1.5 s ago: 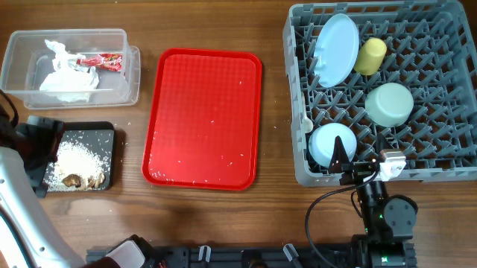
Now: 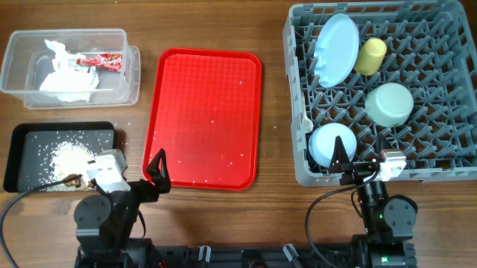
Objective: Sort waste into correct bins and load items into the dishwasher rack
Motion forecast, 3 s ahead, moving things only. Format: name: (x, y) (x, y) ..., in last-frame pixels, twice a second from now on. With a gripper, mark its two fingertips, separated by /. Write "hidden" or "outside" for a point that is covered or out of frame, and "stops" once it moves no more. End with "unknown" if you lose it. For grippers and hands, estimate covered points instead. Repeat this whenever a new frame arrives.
robot's left gripper: (125, 155)/(162, 150) (132, 147)/(168, 146) (129, 137)/(166, 139) (132, 141)/(170, 144) (122, 143)/(162, 142) stops

